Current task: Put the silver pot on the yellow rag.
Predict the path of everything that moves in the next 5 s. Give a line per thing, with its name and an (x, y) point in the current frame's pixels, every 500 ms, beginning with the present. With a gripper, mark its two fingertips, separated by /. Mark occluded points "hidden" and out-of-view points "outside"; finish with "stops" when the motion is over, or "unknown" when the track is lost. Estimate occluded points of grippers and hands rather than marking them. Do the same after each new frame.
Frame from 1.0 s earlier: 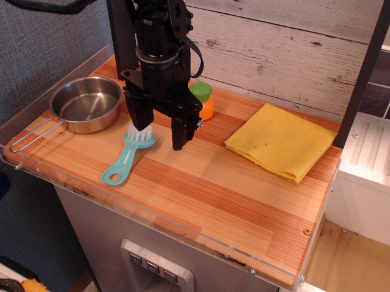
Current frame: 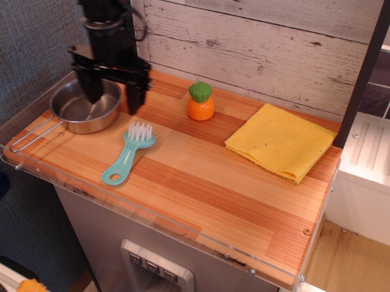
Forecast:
silver pot: (84, 106) (84, 106) (84, 106) (71, 111) (68, 113) (127, 99) (187, 86) (255, 109) (242, 129) (256, 125) (280, 123)
black robot gripper: (94, 102)/(133, 114) (85, 112)/(122, 120) (87, 119)/(120, 128) (96, 122)/(108, 127) (95, 122)/(102, 127) (155, 113)/(162, 117) (214, 103)/(222, 108) (288, 126)/(296, 131) (272, 142)/(280, 147) (285, 140)/(293, 144) (310, 141)/(317, 145)

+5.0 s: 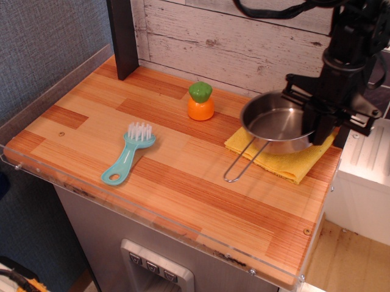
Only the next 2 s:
silver pot: (280, 123) (284, 132) stops
black robot gripper: (310, 141)/(317, 145) (305, 149)/(324, 160) (283, 135)/(330, 152) (218, 130)/(262, 147) (153, 124)/(194, 142)

